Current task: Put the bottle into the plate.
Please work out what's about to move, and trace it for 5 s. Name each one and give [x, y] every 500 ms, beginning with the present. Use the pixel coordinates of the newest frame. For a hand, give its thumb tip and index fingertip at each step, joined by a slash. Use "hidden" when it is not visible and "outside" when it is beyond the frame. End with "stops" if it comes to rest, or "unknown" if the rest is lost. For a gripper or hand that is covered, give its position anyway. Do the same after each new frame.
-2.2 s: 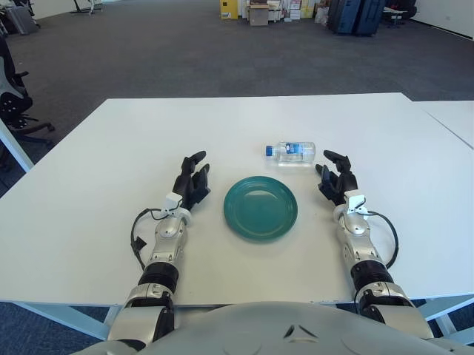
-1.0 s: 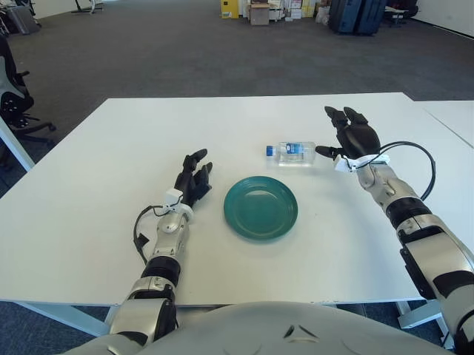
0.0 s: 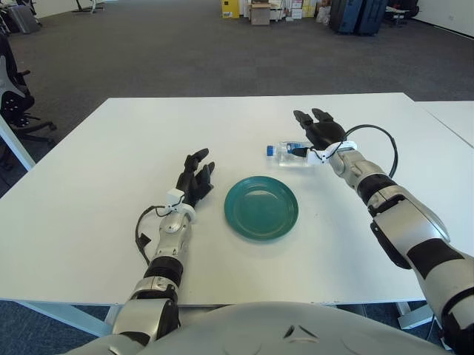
clear plastic bottle with blue cap: [292, 152] [292, 152] [292, 152] [293, 153] [295, 153] [297, 153] [310, 157] [325, 161] [334, 164] stops
left robot hand: [213, 163]/[208, 149] [214, 163]/[209, 150] [215, 164]/[209, 151] [214, 167]/[207, 153] [212, 168]/[204, 155] stops
right robot hand: [290, 151]/[294, 112] [282, 155]/[285, 118] [273, 160]/[275, 124] [277, 169]/[280, 138] [278, 167]/[281, 138] [281, 167]/[283, 138] [297, 170]/[294, 139] [316, 174]/[306, 139] [328, 174]/[313, 135] [328, 167]/[316, 124] [332, 161]/[324, 117]

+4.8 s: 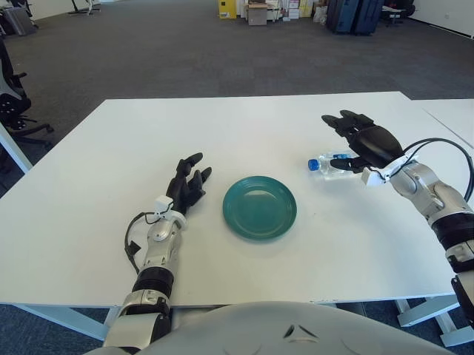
clear plastic bottle with blue cap: [334, 164] [335, 165] [333, 163] [334, 164] [334, 164] [334, 164] [335, 168] [335, 171] stops
right robot hand: [330, 162]/[321, 117] [333, 159]/[327, 116] [332, 169]/[328, 129] [327, 178]/[325, 141] [327, 177]/[325, 141] [327, 178]/[324, 141] [330, 182]/[327, 148] [334, 186]/[329, 154] [335, 187]/[329, 157] stops

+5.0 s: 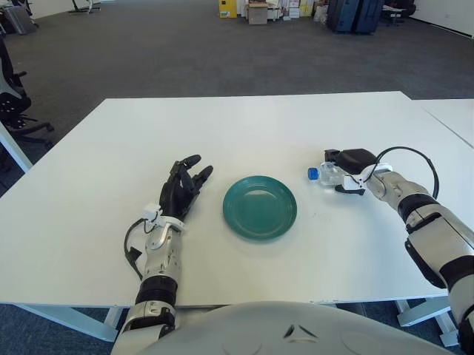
clear plastic bottle with blue cap: [334, 174] [317, 159] [298, 155] [289, 159] [280, 165] [271, 179] [264, 189] [259, 198] [255, 201] [251, 200] [249, 199]
left robot hand: [212, 166]/[201, 156] [211, 166]/[203, 156] [209, 164]/[203, 153] [205, 162]/[201, 151] [203, 161]/[200, 150] [202, 160]/[199, 149] [202, 160]/[199, 149] [202, 160]/[199, 149] [203, 160]/[199, 149] [205, 160]/[201, 149] [209, 161]/[202, 150]
right robot hand: [335, 188]/[327, 159] [315, 175]/[305, 147] [296, 172]/[284, 143] [288, 177]/[275, 148] [282, 182]/[267, 154] [273, 196]/[259, 169] [266, 205]/[251, 177] [264, 214]/[246, 187] [262, 219]/[240, 188] [261, 219]/[234, 181] [261, 216]/[232, 172]

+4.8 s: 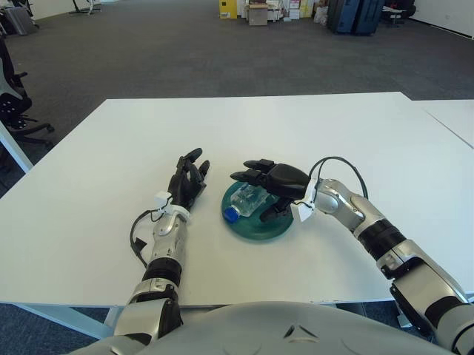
left robot hand: [208, 160]/[201, 149] [210, 162]/[204, 151] [212, 164]/[205, 152] [215, 166]/[206, 153] [215, 167]/[206, 153] [214, 167]/[205, 154] [214, 167]/[205, 154] [213, 167]/[205, 153] [213, 166]/[204, 153] [208, 164]/[203, 151] [203, 162]/[201, 149]
right robot hand: [260, 218]/[230, 175] [261, 213]/[234, 167] [288, 185]/[274, 153] [315, 157]/[315, 139] [320, 151]/[328, 139] [311, 157]/[322, 144] [307, 158]/[317, 145] stops

